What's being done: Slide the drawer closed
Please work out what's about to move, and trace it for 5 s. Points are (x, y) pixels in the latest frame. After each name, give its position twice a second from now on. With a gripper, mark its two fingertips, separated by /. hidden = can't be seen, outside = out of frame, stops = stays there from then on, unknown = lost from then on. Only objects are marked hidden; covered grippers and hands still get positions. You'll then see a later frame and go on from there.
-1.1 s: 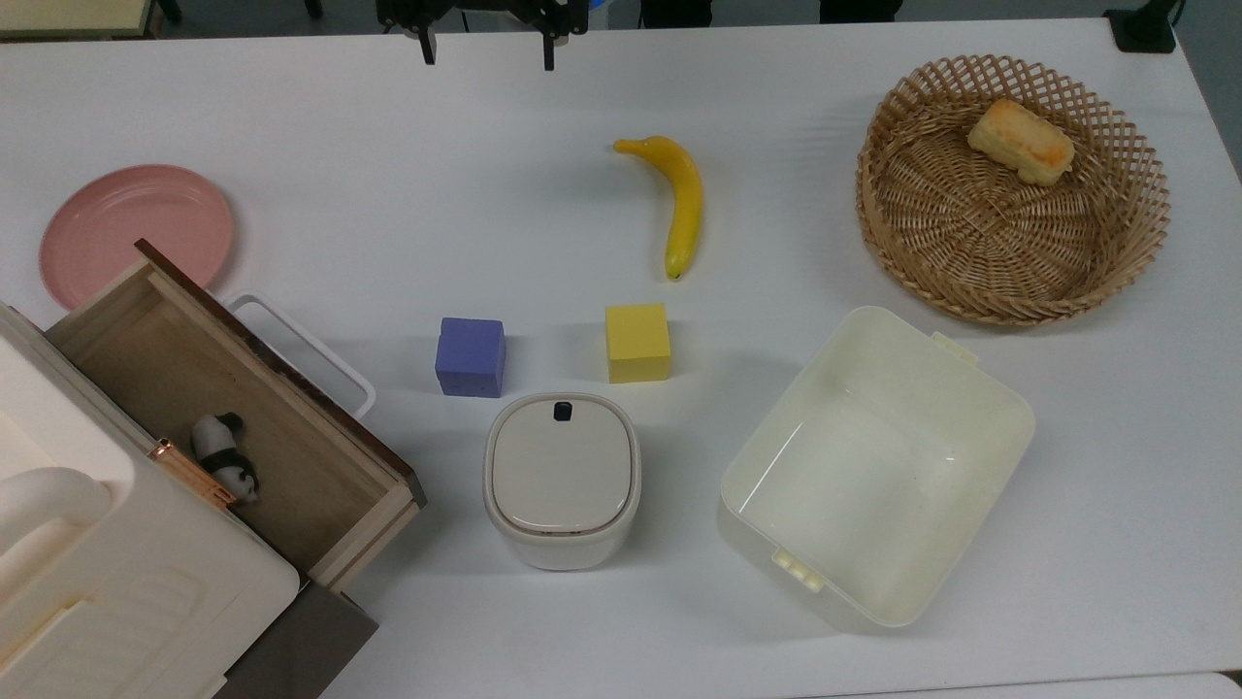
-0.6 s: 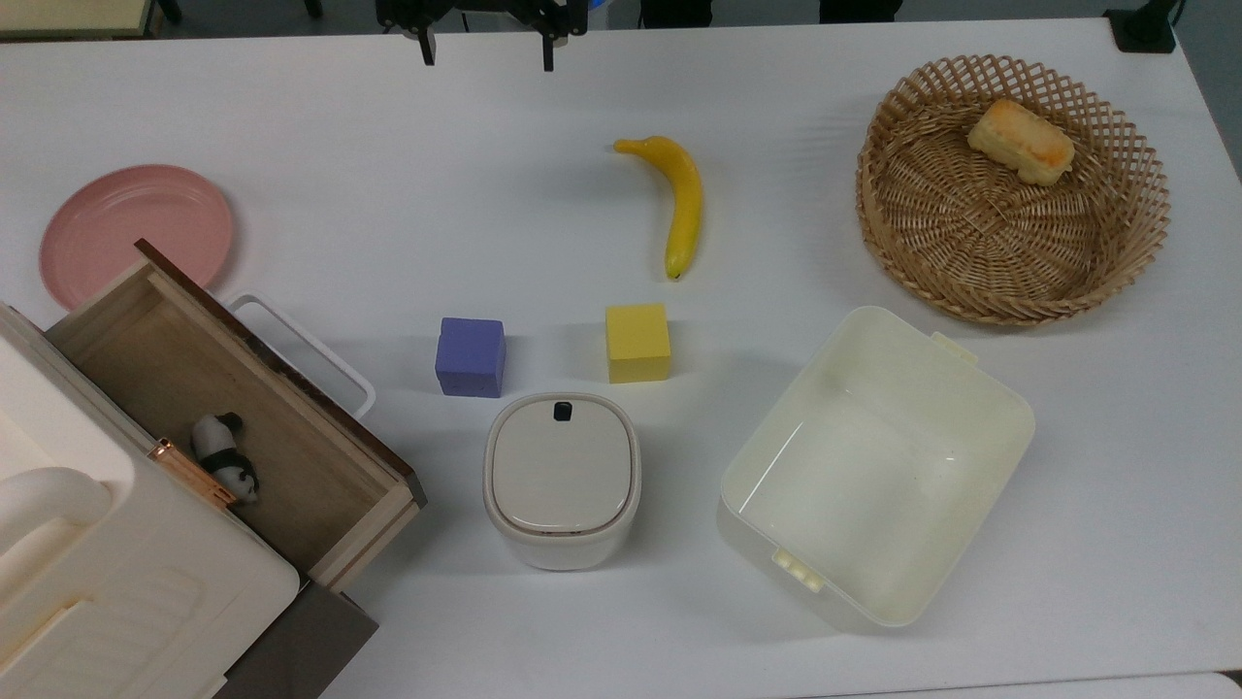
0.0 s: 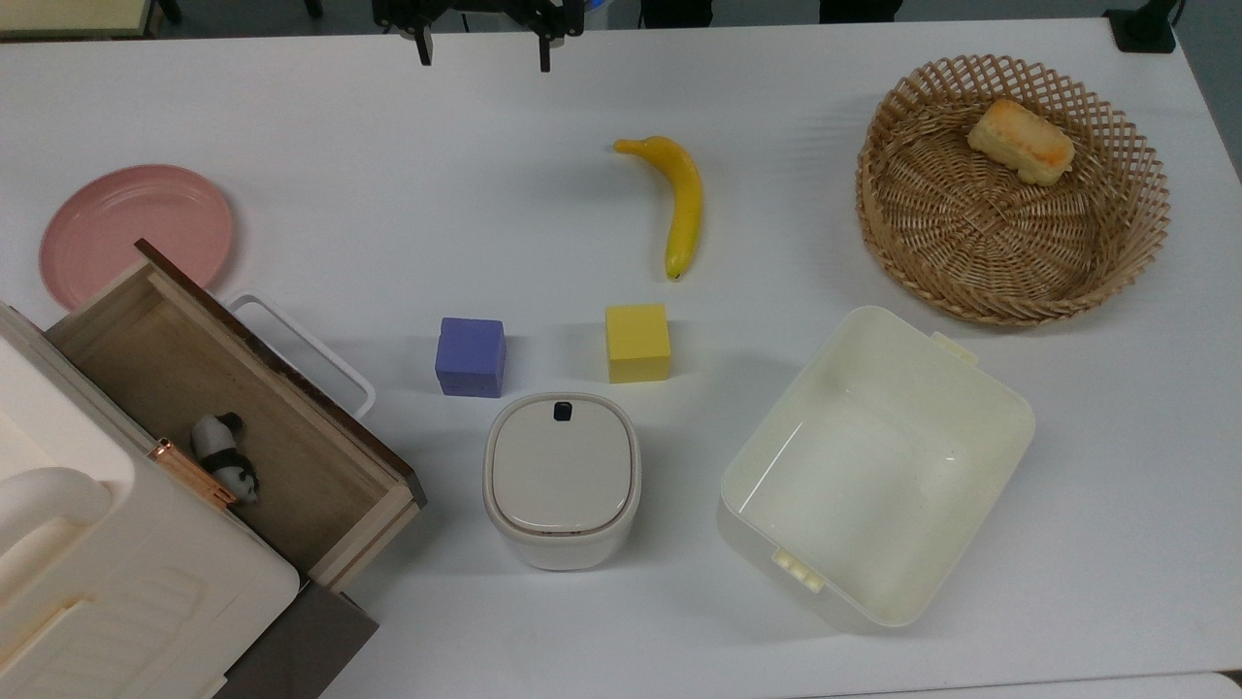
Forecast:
wooden drawer with white handle: (225, 423) (225, 423) (225, 423) (225, 423) (225, 423) (225, 423) (225, 423) (219, 428) (164, 476) (123, 512) (122, 513)
black robot gripper: (427, 64)/(545, 72) (432, 69)/(540, 74) (470, 81)/(508, 83) (481, 92)/(490, 93) (453, 147)/(463, 149) (408, 259)/(417, 262) (359, 338)/(367, 342) (336, 375)/(343, 380) (273, 429)/(280, 435) (233, 465)/(241, 471) (240, 459)/(248, 465)

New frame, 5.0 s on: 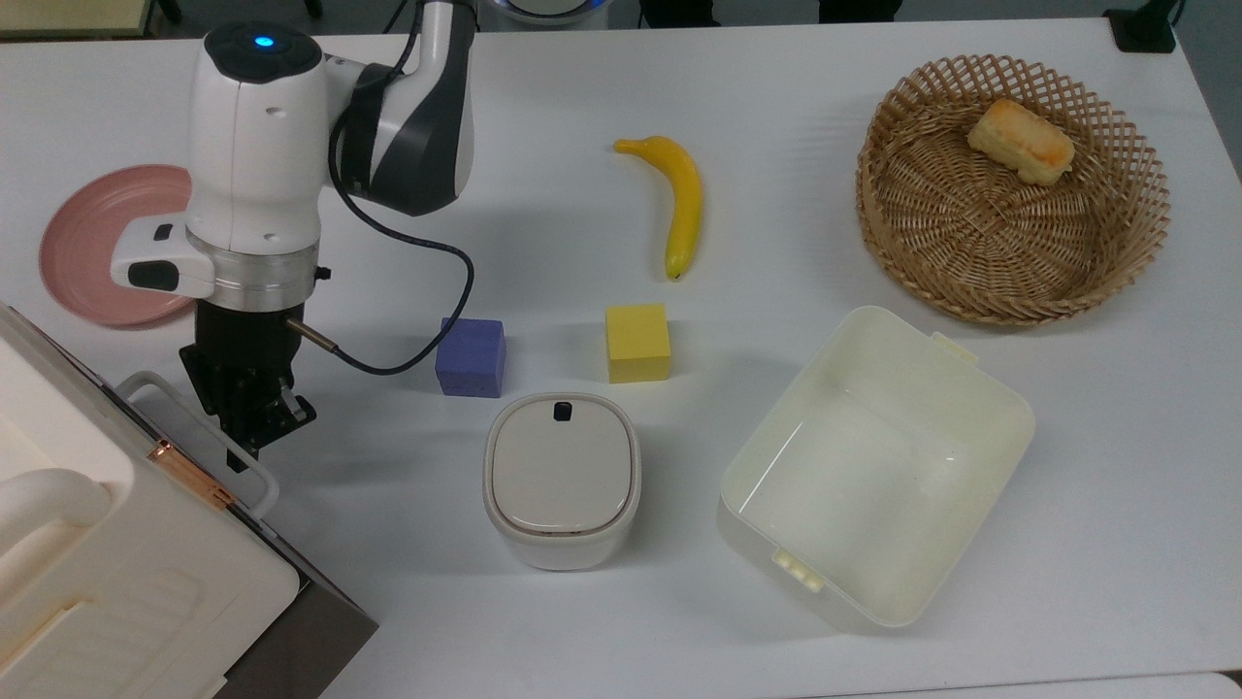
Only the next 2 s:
black robot gripper: (233, 466)/(241, 472) (338, 364)/(348, 368) (475, 222)/(489, 224) (494, 95)/(536, 97) (450, 31)/(572, 33)

